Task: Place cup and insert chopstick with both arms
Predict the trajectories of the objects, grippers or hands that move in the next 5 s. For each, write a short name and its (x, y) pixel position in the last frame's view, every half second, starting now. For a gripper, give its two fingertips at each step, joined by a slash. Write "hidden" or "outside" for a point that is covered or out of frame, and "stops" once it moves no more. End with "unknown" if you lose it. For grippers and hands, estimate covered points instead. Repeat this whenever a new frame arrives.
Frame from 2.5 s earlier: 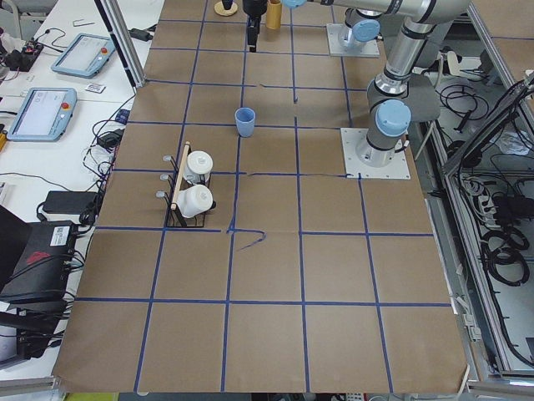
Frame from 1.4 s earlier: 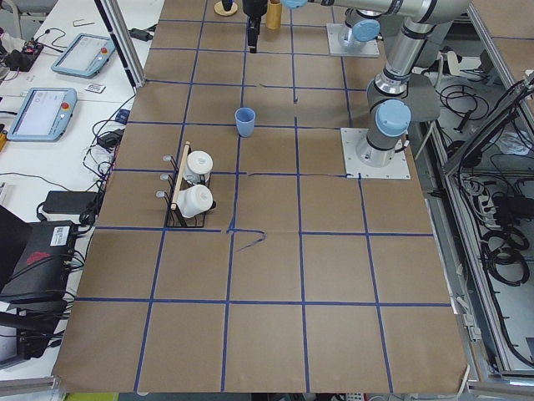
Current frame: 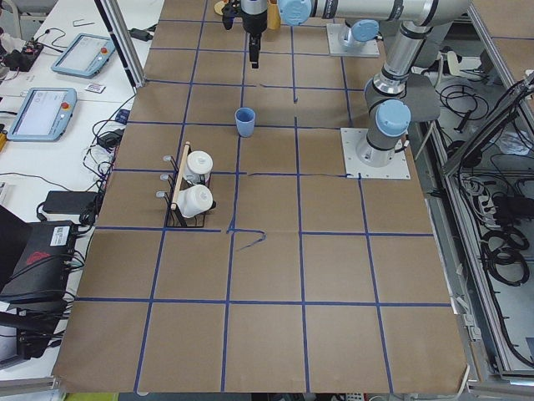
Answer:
light blue cup: (245, 122) (245, 122) (245, 122) (245, 122) (242, 117) (238, 110) (234, 101) (234, 80) (234, 70) stops
right gripper: (255, 68)/(254, 62) (250, 81)/(248, 75) (244, 93)/(243, 87) (239, 106)/(238, 100) (238, 105)/(236, 100) (236, 103)/(235, 97) (234, 96)/(233, 90) (233, 74)/(232, 70) (233, 65)/(232, 60) (234, 67)/(233, 61) (236, 35)/(236, 29)

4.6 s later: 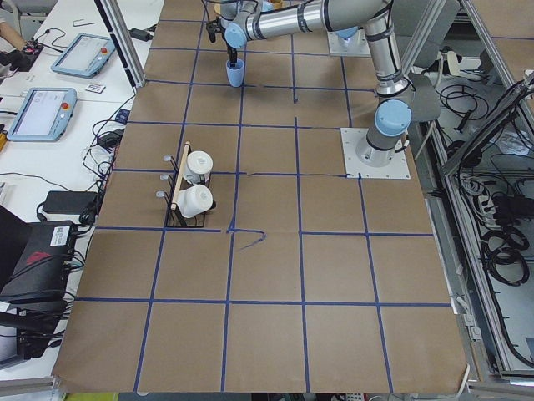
pink chopstick: hidden hidden hidden hidden hidden hidden (234, 39) (234, 42) (235, 46) (237, 51) (239, 56)
right gripper: (234, 68)/(233, 62) (238, 31)/(238, 25) (253, 34)/(252, 28) (256, 46)/(256, 39) (258, 55)/(258, 48) (258, 56)/(257, 50) stops

